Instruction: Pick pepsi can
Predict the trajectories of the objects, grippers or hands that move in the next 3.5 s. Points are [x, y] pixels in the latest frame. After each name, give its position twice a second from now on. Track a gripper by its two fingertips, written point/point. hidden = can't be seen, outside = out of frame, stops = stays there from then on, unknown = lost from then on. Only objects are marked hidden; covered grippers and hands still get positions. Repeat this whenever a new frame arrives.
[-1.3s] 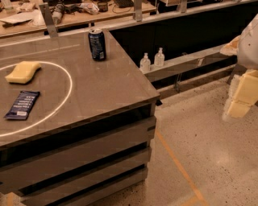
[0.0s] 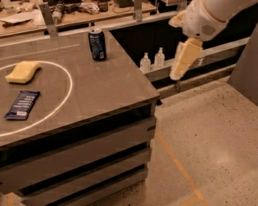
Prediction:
robot gripper: [174, 78]/[173, 72] [146, 61]/[145, 54] [121, 50]/[122, 41] [107, 46]/[108, 37] [97, 45]/[99, 36] [92, 46]/[95, 37] [91, 43]/[94, 35] [90, 41]/[93, 34]

